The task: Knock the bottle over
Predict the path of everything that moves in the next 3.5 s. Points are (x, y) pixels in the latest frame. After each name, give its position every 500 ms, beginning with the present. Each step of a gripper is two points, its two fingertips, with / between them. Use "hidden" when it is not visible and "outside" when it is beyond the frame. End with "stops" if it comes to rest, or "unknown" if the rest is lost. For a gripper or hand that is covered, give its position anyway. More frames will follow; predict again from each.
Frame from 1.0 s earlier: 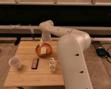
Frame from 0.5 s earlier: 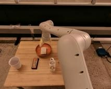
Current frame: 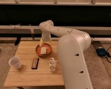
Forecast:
small white bottle: (52, 65) (52, 65) (52, 65) (52, 65) (53, 65) (53, 65) (53, 65) (57, 62)
robot gripper: (41, 46)/(51, 45) (41, 46)/(51, 45) (40, 48)/(50, 45) (40, 49)/(49, 45) (43, 53)/(51, 49) (47, 57)/(55, 54) (51, 62)/(59, 59) (53, 59)/(60, 56)

